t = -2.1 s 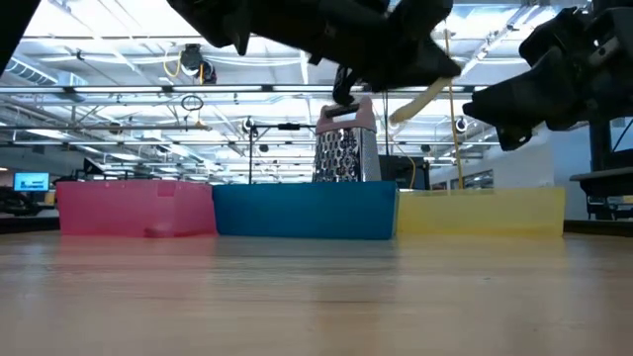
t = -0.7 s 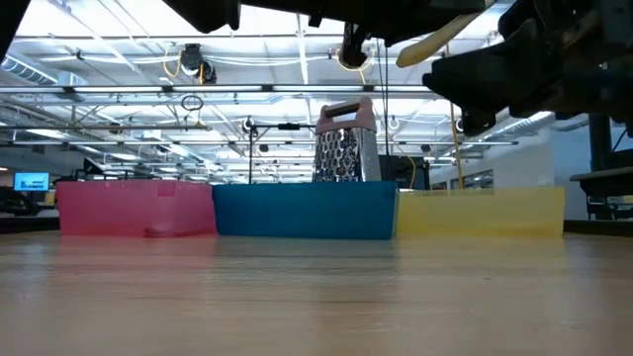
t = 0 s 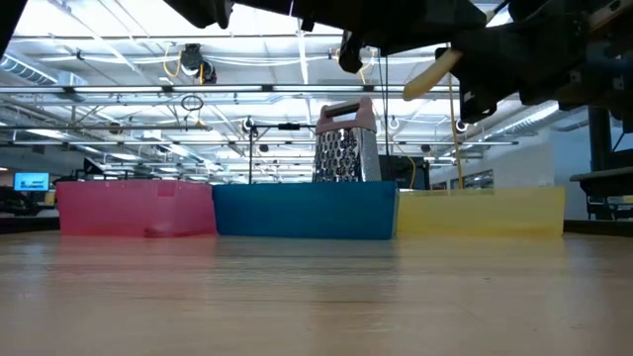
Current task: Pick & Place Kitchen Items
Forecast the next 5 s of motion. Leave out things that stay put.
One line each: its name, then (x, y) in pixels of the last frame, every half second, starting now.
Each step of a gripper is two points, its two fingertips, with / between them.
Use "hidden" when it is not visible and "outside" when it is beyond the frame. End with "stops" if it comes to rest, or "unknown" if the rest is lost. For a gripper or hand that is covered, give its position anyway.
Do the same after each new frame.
knife with cream handle: (461, 49) (547, 158) (574, 239) (576, 243) (576, 243) (579, 244) (587, 244) (575, 244) (546, 242) (541, 242) (535, 242)
robot's left gripper: (472, 20)/(478, 16) (475, 18)/(481, 13) (474, 29)/(480, 24) (483, 53)/(489, 48) (396, 15)/(399, 10) (337, 45)/(338, 43) (339, 62)/(342, 60) (340, 50)/(343, 47) (333, 15)/(335, 10) (328, 4)/outside (331, 4)/outside
robot's right gripper: (451, 41)/(439, 54) (451, 45)/(439, 57) (435, 98)/(434, 98) (492, 129)/(483, 133) (518, 70)/(475, 89) (607, 176)/(566, 189) outside/(604, 240) outside (558, 206)/(554, 207) (558, 183)/(548, 184) (625, 238)/(585, 236)

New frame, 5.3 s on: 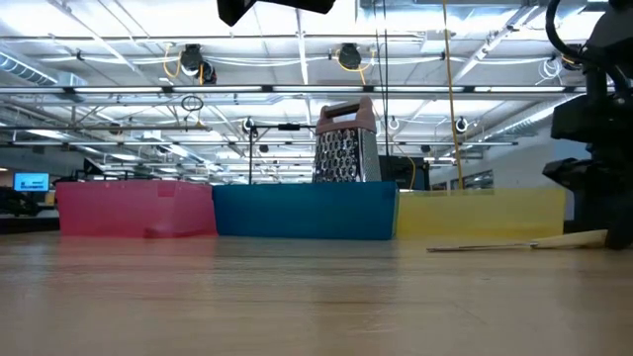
knife with cream handle: (532, 242) (481, 179) (431, 116) (447, 150) (480, 209) (478, 220) (477, 228) stops
robot's right gripper: (623, 261)/(593, 254) (589, 241)/(578, 241) (488, 122)/(483, 123) (464, 155)/(467, 154) (507, 210)/(512, 207) (478, 183)/(485, 180) (487, 65)/(478, 84) outside outside outside outside

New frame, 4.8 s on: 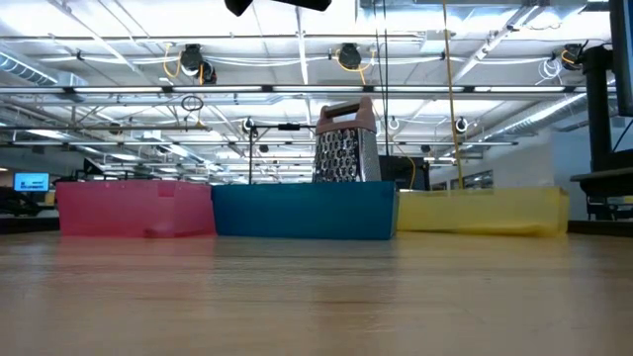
white utensil with orange handle: hidden hidden hidden (434, 93) (392, 129) (351, 166) (326, 188) hidden hidden hidden hidden
robot's left gripper: (329, 0)/outside outside outside outside outside outside outside outside outside (144, 45)/(143, 43) (139, 32)/(135, 29)
robot's right gripper: outside outside (567, 122)/(567, 125) (374, 37)/(375, 38) (330, 82)/(332, 82) (325, 163)/(327, 162) (321, 162)/(328, 157) (353, 60)/(355, 59) outside outside outside

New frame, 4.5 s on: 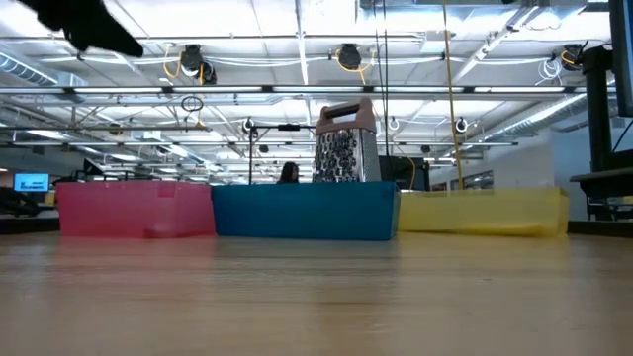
robot's left gripper: (144, 49)/(143, 47) (139, 33)/(136, 30) (156, 75)/(153, 73) (165, 102)/(164, 101) stops
robot's right gripper: outside outside outside/(519, 13) (540, 26)/(524, 38) (549, 36)/(530, 46) (537, 91)/(519, 98) (535, 52)/(517, 62) (535, 32)/(517, 44) stops

